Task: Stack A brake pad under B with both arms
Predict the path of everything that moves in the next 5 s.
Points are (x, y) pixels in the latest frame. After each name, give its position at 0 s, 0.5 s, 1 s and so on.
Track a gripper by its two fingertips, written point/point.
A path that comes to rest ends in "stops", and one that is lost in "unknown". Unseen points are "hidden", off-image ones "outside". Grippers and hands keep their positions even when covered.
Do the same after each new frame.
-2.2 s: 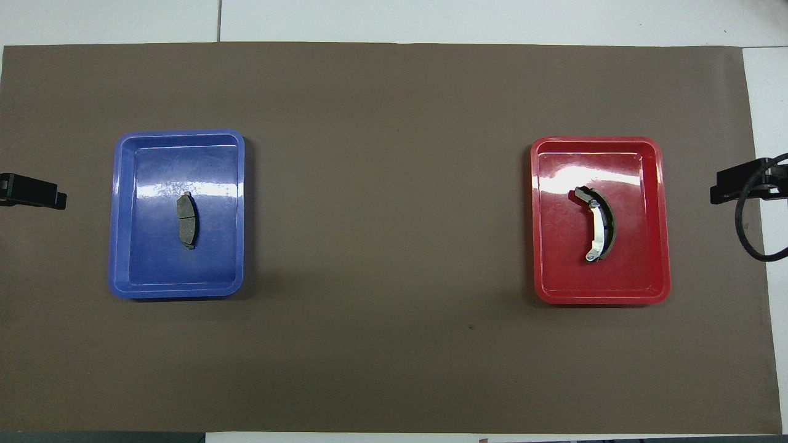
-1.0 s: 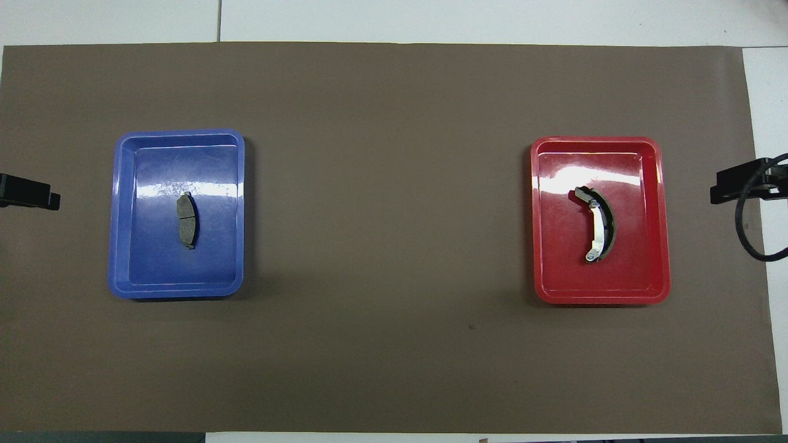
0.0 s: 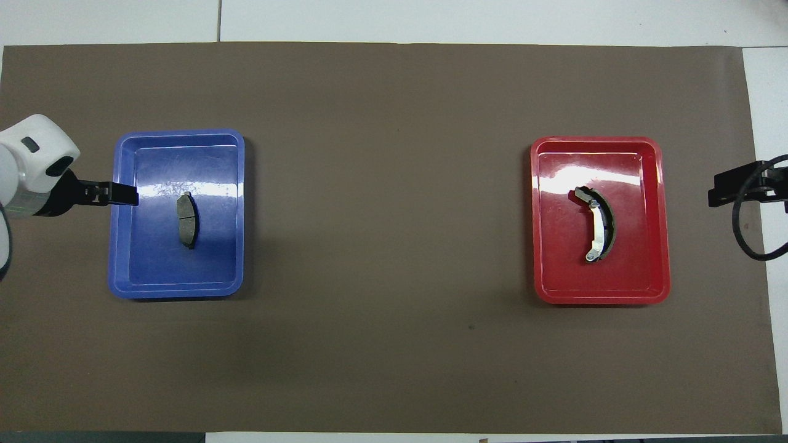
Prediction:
small dark brake pad: (187, 220) (187, 220) (187, 220) (187, 220) (196, 208) (209, 190) (315, 206) hidden hidden hidden (383, 219)
curved silver and black brake shoe: (597, 223) (597, 223) (597, 223) (597, 223) (597, 223) (597, 223) (597, 223) (600, 218) (603, 214) (599, 213) (566, 208)
robot's left gripper: (129, 196)/(79, 196) (179, 200)/(135, 203) (195, 206)/(154, 209) (200, 215)/(160, 218) (192, 218)/(174, 219) (203, 190)/(183, 189) (325, 202)/(305, 199) (376, 208)/(358, 205) (392, 216)/(374, 214) (398, 212)/(362, 208) (348, 196)/(300, 191)
robot's right gripper: outside/(716, 198) (778, 200)/(707, 194) (697, 207)/(639, 206) (637, 219)/(591, 218) (626, 225)/(582, 224) (622, 226)/(581, 226) (614, 226)/(587, 228) (615, 220)/(595, 221) (617, 216)/(596, 218) (617, 217)/(596, 220) (588, 209)/(566, 209)

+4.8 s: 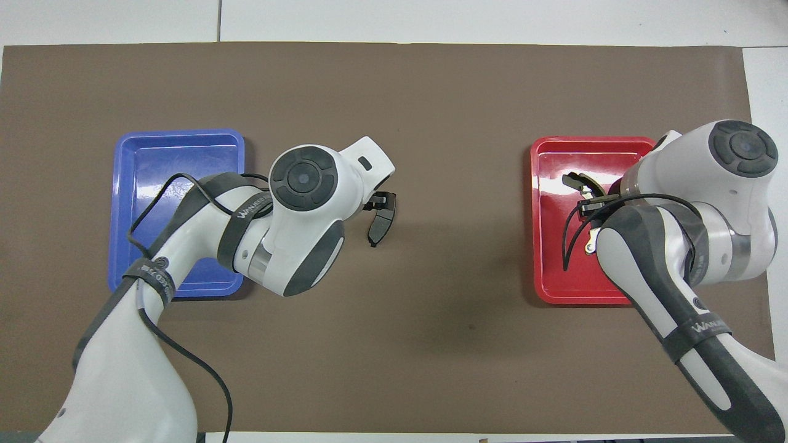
curved silver and black brake shoe: (592, 212) (509, 200) (429, 199) (388, 209) (387, 217) stops
robot's left gripper: (375, 199)/(329, 196) (263, 191)/(213, 181) (152, 211)/(99, 200) (85, 227)/(26, 214) (76, 220)/(17, 207) (85, 207)/(26, 196) (87, 207)/(28, 197) (87, 206)/(28, 196) (87, 205)/(28, 195) (87, 200)/(27, 190) (86, 196)/(26, 186)
robot's right gripper: (605, 213)/(584, 216) (524, 212)/(502, 206) (427, 210)/(408, 202) (408, 216)/(390, 207) (402, 231)/(384, 223) (404, 235)/(387, 226) (402, 234)/(385, 225) (405, 235)/(380, 220) (422, 222)/(383, 201) (560, 162)/(506, 153) (684, 171)/(617, 162)

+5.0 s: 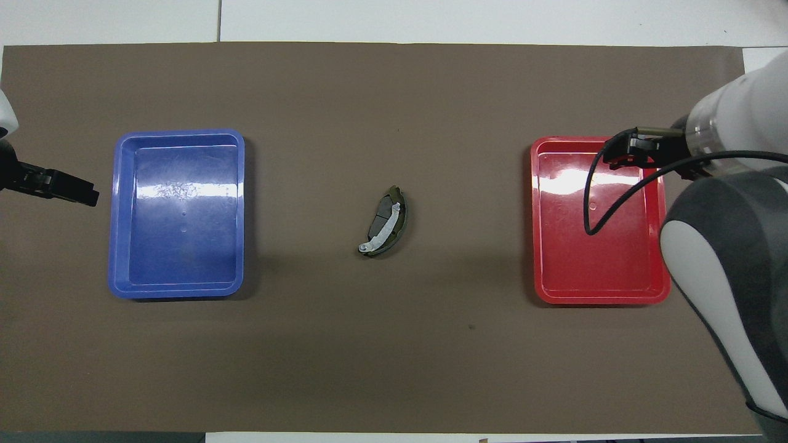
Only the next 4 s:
robot's right gripper: (684, 171)/(617, 162) (787, 204)/(713, 191) (785, 209)/(712, 195) (780, 208)/(709, 194) (767, 201)/(695, 191) (775, 202)/(701, 195) outside/(716, 193) (782, 200)/(706, 193) (781, 200)/(706, 193)

